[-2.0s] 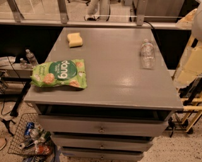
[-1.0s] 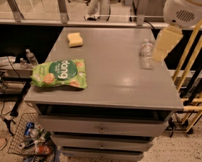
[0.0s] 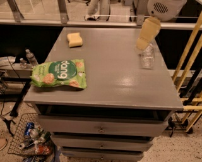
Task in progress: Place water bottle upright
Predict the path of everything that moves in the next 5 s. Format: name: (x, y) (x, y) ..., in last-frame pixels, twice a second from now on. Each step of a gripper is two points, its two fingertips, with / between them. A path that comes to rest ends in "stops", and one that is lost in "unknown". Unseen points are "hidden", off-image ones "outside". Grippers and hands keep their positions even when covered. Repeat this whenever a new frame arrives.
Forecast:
clear plastic water bottle: (147, 54) (147, 54) (147, 54) (147, 54) (147, 54) (147, 54) (147, 54) (144, 54) (141, 54) (141, 55) (145, 46)
robot gripper with yellow fingers: (138, 53)/(157, 15) (138, 45)/(168, 19) (138, 38)/(175, 23) (135, 40)/(173, 35) (132, 44)/(169, 43) (128, 44)/(165, 45) (125, 45)/(160, 46) (129, 48)/(154, 49) (132, 51)/(148, 52) (133, 52)/(148, 51) (136, 45)/(149, 43)

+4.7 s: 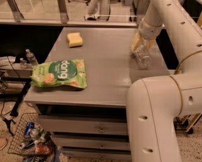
clear plastic water bottle: (141, 54) (147, 42) (152, 33) (152, 28) (144, 28) (142, 29) (141, 33) (140, 36) (138, 38) stops
robot gripper with yellow fingers: (133, 52)/(147, 51) (137, 41)/(150, 40) (142, 34)/(151, 31) (142, 30)/(149, 26) (134, 30)/(141, 25) (134, 32)/(141, 26) (134, 35)/(141, 29) (134, 39)/(142, 31) (133, 41)/(141, 34) (134, 42)/(142, 34) (134, 42)/(143, 34)

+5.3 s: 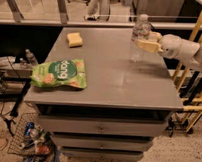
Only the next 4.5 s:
clear plastic water bottle: (140, 39) (141, 41) (141, 43) (141, 44) (141, 45) (139, 45) (138, 45) (139, 45) stops
robot gripper with yellow fingers: (135, 42)/(143, 35) (136, 44)/(144, 36) (137, 47)/(144, 38) (137, 47)/(144, 39) (136, 48)/(144, 40) (135, 48)/(143, 39) (133, 50)/(142, 39) (139, 51)/(147, 33) (146, 52)/(152, 27) (150, 53)/(155, 23)

